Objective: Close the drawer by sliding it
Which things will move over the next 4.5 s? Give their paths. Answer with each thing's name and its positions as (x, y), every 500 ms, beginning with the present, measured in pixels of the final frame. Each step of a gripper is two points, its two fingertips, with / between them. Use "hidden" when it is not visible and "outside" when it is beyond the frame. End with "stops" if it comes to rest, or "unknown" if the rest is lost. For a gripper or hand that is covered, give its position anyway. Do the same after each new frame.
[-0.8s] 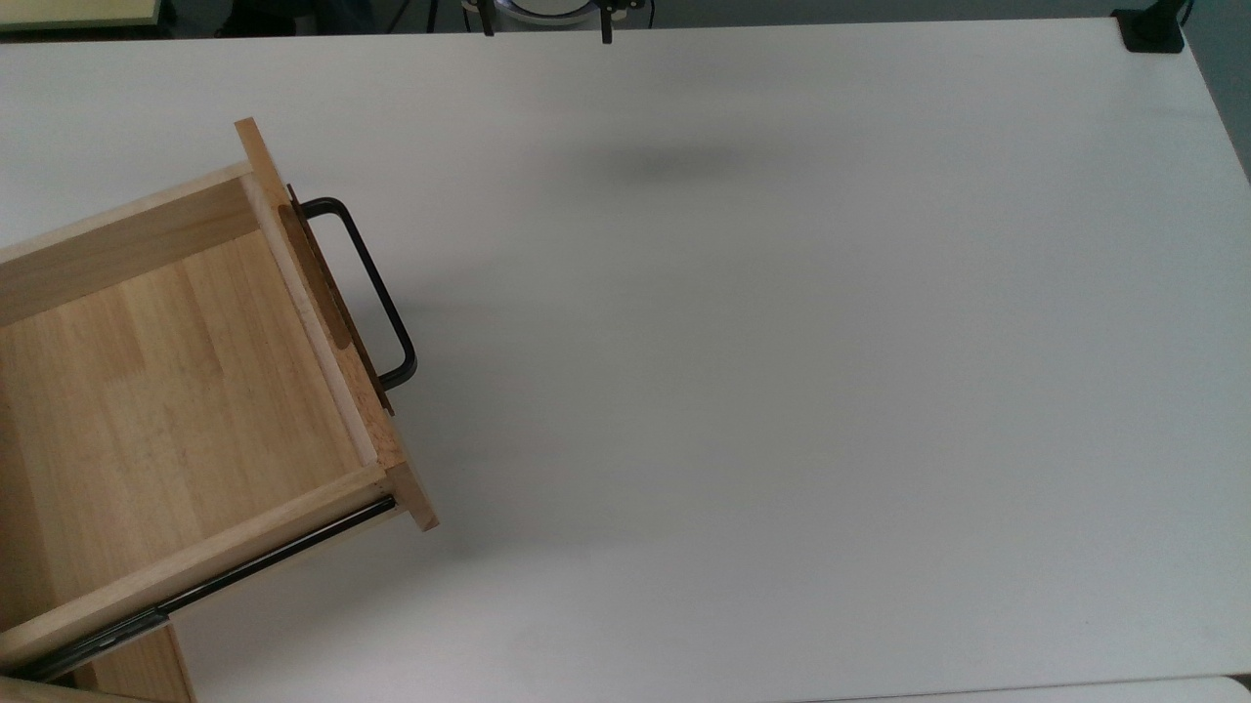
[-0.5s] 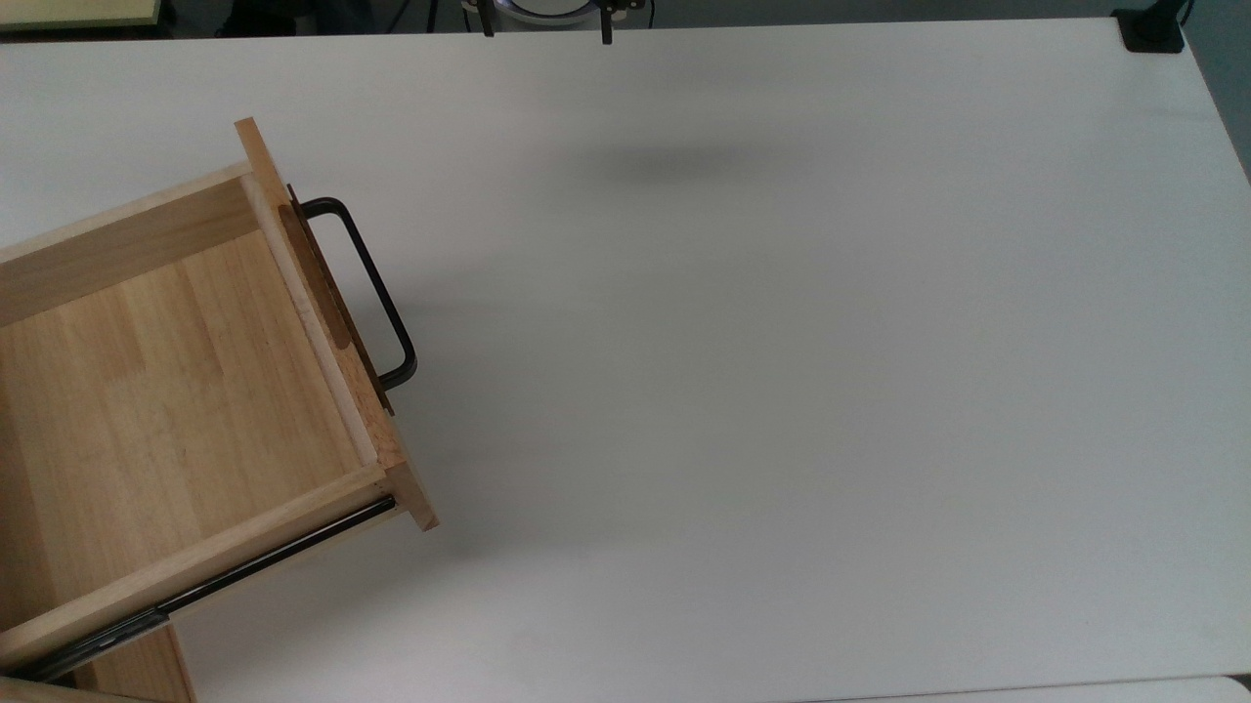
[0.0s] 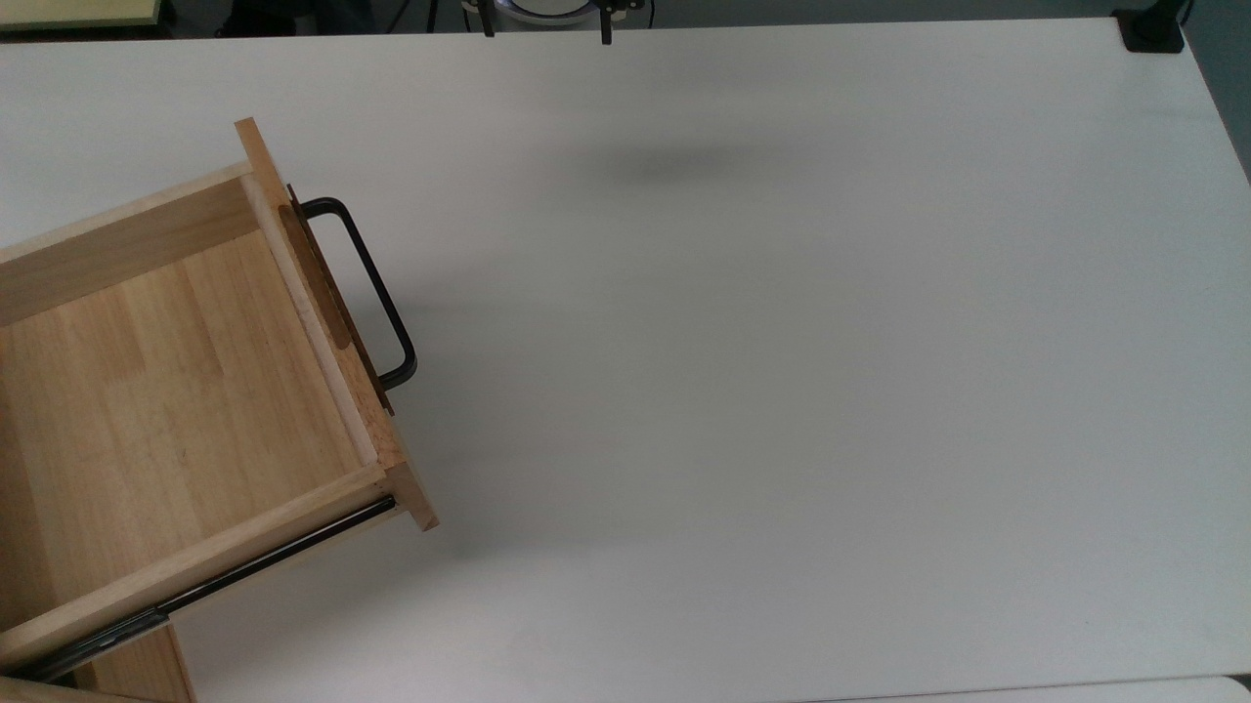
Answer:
wooden drawer with black handle: (180, 396) (180, 396) (180, 396) (180, 396) (156, 406) (100, 433) (45, 498) (21, 540) stops
gripper: (496, 28)/(603, 36) (512, 35)/(587, 42) (548, 90)/(552, 92) (496, 185)/(496, 185) (373, 266)/(374, 266) (246, 334)/(246, 335) (85, 365)/(85, 365) (21, 374)/(21, 374) (21, 358)/(21, 360) (352, 249)/(362, 256)

